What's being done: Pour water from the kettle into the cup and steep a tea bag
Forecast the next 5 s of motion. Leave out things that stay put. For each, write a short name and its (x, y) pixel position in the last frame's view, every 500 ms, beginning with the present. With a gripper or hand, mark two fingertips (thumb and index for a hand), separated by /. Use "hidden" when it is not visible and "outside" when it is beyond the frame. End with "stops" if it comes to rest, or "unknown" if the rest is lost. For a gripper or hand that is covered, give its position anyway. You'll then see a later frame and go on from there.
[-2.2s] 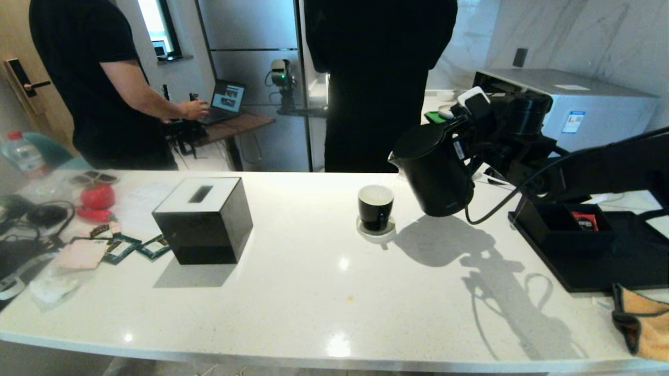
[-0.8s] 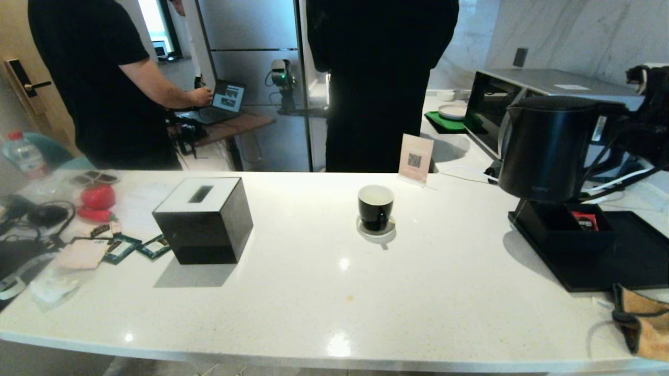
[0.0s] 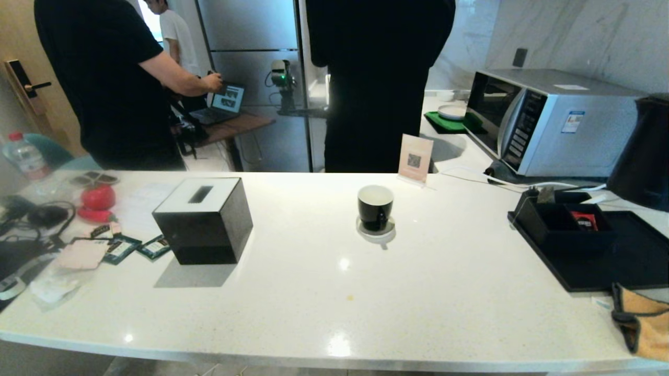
black electric kettle: (650, 150) (663, 180) (663, 194) (660, 208) (658, 212) (655, 213) (652, 214) (649, 214) stops
hand on the right: (216, 75)/(223, 77) (226, 71)/(232, 72) (232, 70)/(238, 71) (235, 69)/(243, 69) (238, 68)/(245, 68) (238, 67)/(245, 66) (238, 66)/(244, 65) (237, 66)/(243, 64) (236, 67)/(242, 65) (233, 72)/(239, 68) (235, 78)/(241, 73)
hand on the left: outside (178, 78)/(181, 84) (186, 80)/(190, 85) (193, 80)/(197, 86) (195, 81)/(199, 87) (196, 82)/(200, 87) (196, 83)/(200, 88) (196, 84)/(200, 89) (195, 85)/(200, 90) outside outside

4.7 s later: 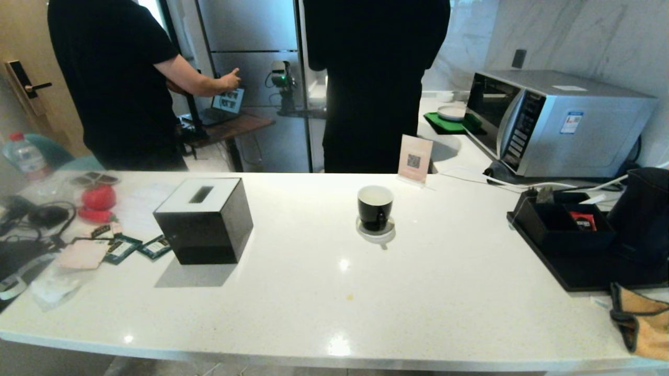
hand on the right: (232, 74)/(238, 69) (236, 80)/(242, 74) (240, 84)/(247, 79) (244, 88)/(251, 84) (248, 92)/(256, 89) stops

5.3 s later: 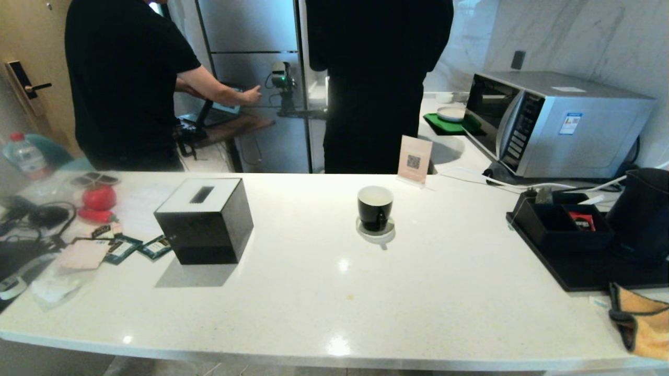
hand on the right: (252, 91)/(259, 86) (247, 85)/(254, 79) (241, 78)/(248, 72) (235, 71)/(241, 65) (224, 61)/(225, 53) (214, 54)/(213, 45) (211, 55)/(209, 46) (212, 56)/(211, 48) (216, 56)/(215, 47) (222, 58)/(225, 49) (230, 66)/(236, 58)
robot's right gripper: outside (634, 171)/(653, 173) (575, 153)/(616, 157) (549, 163)/(594, 167) (536, 177)/(581, 181) (533, 185)/(578, 189) (531, 192)/(576, 196) (530, 194)/(575, 198) (529, 197)/(573, 201) (536, 198)/(564, 200) (549, 199)/(550, 199)

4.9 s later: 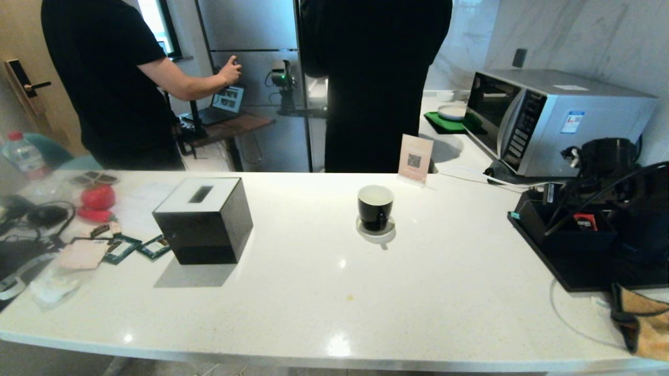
tea bag with green tag: (545, 196) (546, 190) (547, 184) (551, 176) (556, 169) (559, 159) (552, 150) (535, 139) (502, 124) (455, 115) (414, 116)
hand on the right: (229, 65)/(234, 56) (235, 70)/(241, 62) (241, 75)/(247, 68) (242, 75)/(249, 69) (243, 75)/(250, 69) (240, 70)/(247, 63) (236, 67)/(242, 60) (234, 68)/(240, 60) (235, 72)/(241, 65) (239, 80)/(245, 74) (241, 86)/(249, 80)
robot's right gripper: (549, 199)/(550, 199) (549, 198)/(550, 198) (552, 187)/(553, 187) (556, 181)/(557, 181) (560, 174)/(562, 174) (562, 163)/(564, 163) (554, 155)/(556, 156) (535, 144)/(536, 144) (499, 130)/(501, 130) (450, 120)/(451, 120) (409, 119)/(410, 118)

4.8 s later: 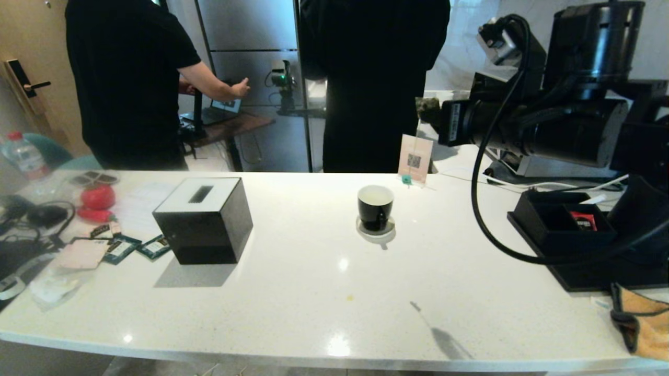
tea bag with green tag: (429, 111) (394, 123) (387, 132) (383, 132) (380, 133) (378, 135) (376, 130) (376, 114) (377, 98) (379, 76) (377, 66)
hand on the right: (240, 85)/(248, 78) (243, 87)/(250, 82) (244, 90)/(252, 86) (246, 91)/(254, 87) (248, 93)/(256, 89) (249, 94)/(258, 90) (250, 94)/(258, 90) (250, 93)/(258, 89) (250, 91)/(258, 87) (248, 87)/(257, 82) (244, 81)/(252, 75)
robot's left gripper: outside outside outside outside outside outside outside outside (59, 337)/(60, 338) (185, 227)/(187, 227) (270, 183)/(271, 183)
robot's right gripper: (424, 115)/(426, 115) (390, 127)/(392, 127) (383, 136)/(384, 135) (378, 137)/(379, 137) (377, 137)/(378, 136) (376, 140)/(378, 140) (371, 139)/(372, 138) (370, 137)/(372, 137) (372, 106)/(374, 106) (374, 78)/(376, 78) (373, 72)/(375, 72)

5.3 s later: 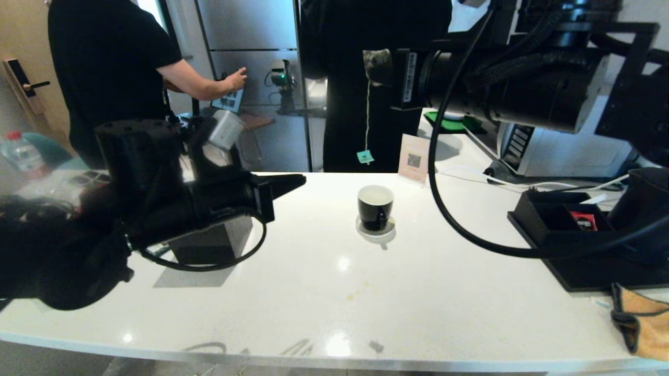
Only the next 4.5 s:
tea bag with green tag: (377, 66) (378, 72) (380, 82) (380, 93) (380, 95) (381, 97) (380, 99) (379, 98) (380, 102) (383, 108)
hand on the right: (238, 74)/(246, 68) (226, 65)/(232, 59) (214, 58)/(219, 52) (208, 56)/(211, 49) (206, 58)/(209, 52) (205, 57)/(207, 51) (208, 56)/(210, 50) (214, 58)/(218, 50) (220, 66)/(226, 58) (222, 71)/(229, 64)
robot's left gripper: (303, 174)/(306, 175) (325, 169)/(349, 177) (340, 161)/(372, 174) (349, 154)/(384, 167) (362, 151)/(400, 165) (369, 156)/(407, 172) (368, 154)/(406, 170) (368, 149)/(407, 166) (376, 153)/(397, 162) (385, 155)/(385, 156)
robot's right gripper: (373, 73)/(375, 73) (373, 74)/(374, 74) (375, 88)/(376, 88) (376, 99)/(378, 99) (376, 101)/(377, 101) (377, 103)/(379, 103) (376, 104)/(377, 104) (375, 103)/(377, 103) (376, 108)/(377, 107) (378, 112)/(379, 111)

